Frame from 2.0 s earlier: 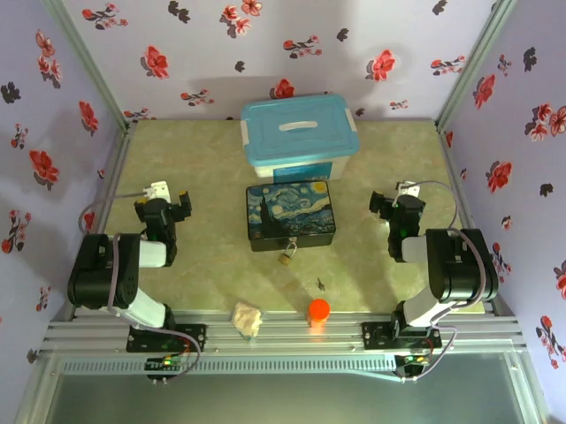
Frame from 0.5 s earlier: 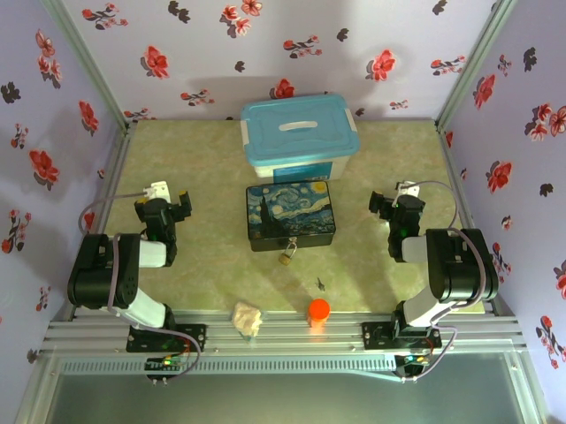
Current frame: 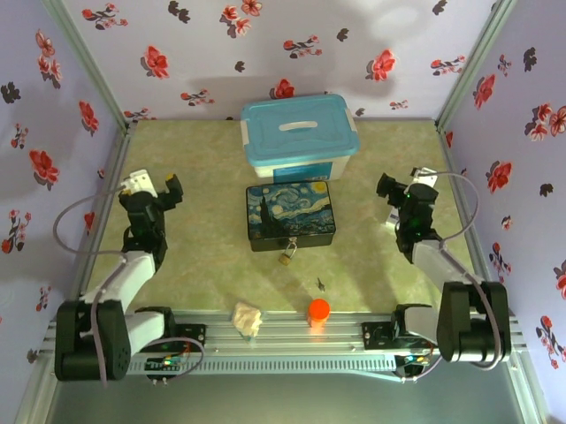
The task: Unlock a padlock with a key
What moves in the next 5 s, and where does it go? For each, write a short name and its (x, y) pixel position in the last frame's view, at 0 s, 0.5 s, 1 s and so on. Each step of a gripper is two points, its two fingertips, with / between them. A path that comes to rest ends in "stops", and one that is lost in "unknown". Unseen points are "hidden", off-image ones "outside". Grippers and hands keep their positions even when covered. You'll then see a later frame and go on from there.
robot's left gripper: (134, 186)/(167, 175) (191, 201)/(219, 196) (232, 226)/(261, 228) (247, 225)/(277, 228) (241, 226)/(271, 229) (228, 228)/(258, 230) (218, 241)/(246, 240) (218, 240)/(246, 240) (227, 236)/(256, 236) (233, 232)/(261, 231) (235, 233)/(264, 232)
robot's right gripper: (391, 174)/(421, 184) (352, 203)/(376, 208) (325, 250)/(342, 249) (315, 276)/(329, 273) (313, 286)/(326, 281) (317, 285)/(327, 281) (320, 282)/(326, 280) (322, 276)/(328, 275) (324, 264)/(333, 262) (322, 274)/(330, 272) (324, 275)/(328, 274)

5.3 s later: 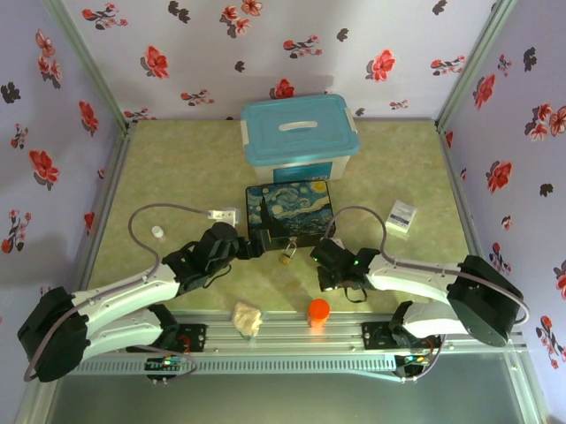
small metal key: hidden hidden (294, 244) (293, 238) (291, 238) (289, 231) (289, 228) (289, 225) (289, 224) (289, 224) (294, 225)
robot's left gripper: (236, 232)/(264, 231) (248, 226)/(274, 229) (278, 224)/(293, 233) (289, 228)/(294, 234) (293, 231)/(293, 231) (286, 218)/(286, 218) (288, 212)/(288, 212) (288, 212)/(288, 212) (288, 212)/(288, 212) (288, 211)/(288, 211) (277, 207)/(287, 213)
robot's right gripper: (326, 275)/(326, 275) (324, 257)/(324, 257) (297, 243)/(297, 243) (293, 240)/(293, 240) (290, 244)/(297, 232) (296, 233)/(302, 220) (294, 226)/(295, 221) (293, 225)/(294, 222) (293, 227)/(294, 224) (292, 225)/(292, 223) (297, 227)/(297, 227)

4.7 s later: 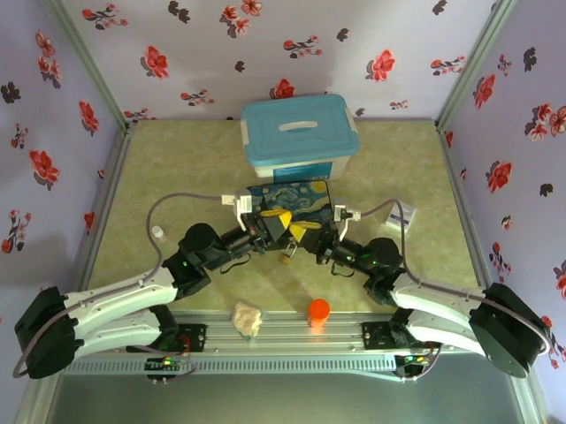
small metal key: (289, 224) (297, 225) (316, 236) (317, 242) (317, 243) (318, 248) (318, 256) (317, 261) (318, 260) (323, 257) (332, 256)
brass padlock: (287, 254) (287, 254) (287, 254) (287, 254) (289, 252) (291, 250) (293, 249) (300, 244) (309, 240) stops
robot's left gripper: (289, 212)/(289, 212) (260, 207)/(280, 213) (269, 237)/(285, 243) (272, 252)/(287, 258) (283, 252)/(294, 257) (290, 254)/(298, 257) (293, 256)/(300, 256) (302, 250)/(308, 247) (310, 246)/(315, 243) (314, 241)/(315, 240) (305, 251)/(315, 247)
robot's right gripper: (293, 226)/(293, 226) (302, 228)/(302, 228) (319, 237)/(319, 237) (321, 244)/(321, 244) (322, 245)/(322, 245) (322, 250)/(322, 250) (324, 258)/(324, 258) (314, 266)/(314, 266) (322, 258)/(322, 258) (329, 262)/(329, 262) (334, 259)/(334, 259)

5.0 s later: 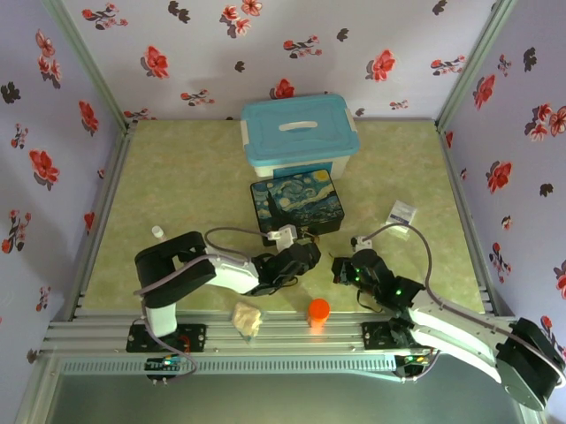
small metal key: (332, 256) (336, 250) (338, 256) (332, 252) (322, 247) (319, 250) stops
robot's left gripper: (305, 251)/(315, 247) (313, 240)/(323, 236) (317, 236)/(319, 236) (309, 241)/(312, 241) (312, 240)/(314, 239) (313, 239)/(315, 238) stops
robot's right gripper: (334, 259)/(334, 259) (339, 253)/(339, 253) (340, 259)/(340, 259) (330, 256)/(330, 256) (325, 249)/(325, 249) (321, 252)/(321, 252) stops

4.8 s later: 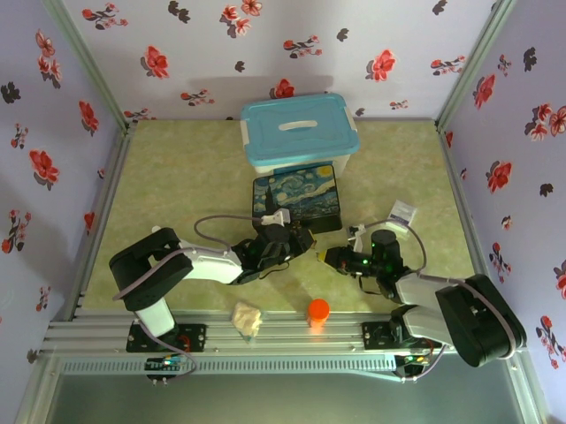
small metal key: (317, 253) (317, 253) (317, 252) (318, 248) (318, 247) (319, 246) (321, 245) (320, 244) (319, 243) stops
robot's right gripper: (319, 255)/(319, 255) (319, 256)/(319, 256) (320, 255)/(320, 255) (322, 251)/(322, 251) (321, 249)/(321, 249) (322, 249)/(322, 249) (324, 247)/(324, 247) (326, 244)/(326, 244) (321, 242)/(321, 242) stops

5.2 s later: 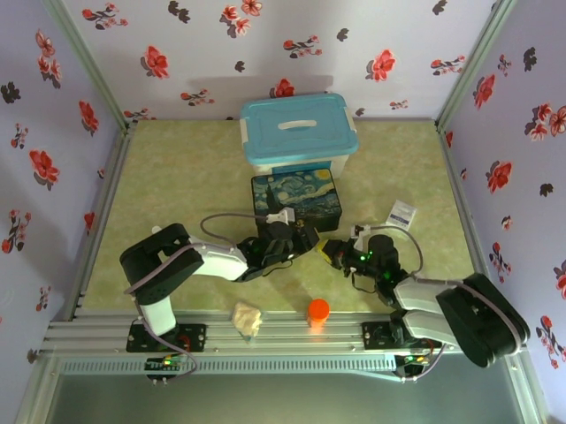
small metal key: (317, 244) (318, 248) (319, 254) (317, 255) hidden hidden (314, 251) (314, 250) hidden hidden hidden
brass padlock: (310, 232) (312, 235) (311, 237) (311, 237) (309, 236) (309, 234) (309, 233) (305, 235) (301, 240) (299, 243) hidden
robot's left gripper: (315, 237)/(319, 234) (319, 240)/(321, 239) (318, 242)/(320, 241) (316, 242)/(319, 241) (317, 242)/(319, 241) (316, 239)/(318, 238) (316, 240)/(318, 239) (311, 245)/(313, 243) (310, 247)/(312, 246) (301, 254)/(305, 253) (290, 258)/(297, 258)
robot's right gripper: (317, 245)/(317, 245) (317, 248)/(320, 251) (319, 255)/(326, 254) (312, 260)/(321, 256) (311, 253)/(317, 250) (310, 250)/(311, 250) (309, 252)/(309, 252) (314, 251)/(317, 251) (315, 253)/(324, 251) (324, 238)/(335, 237) (325, 238)/(335, 237)

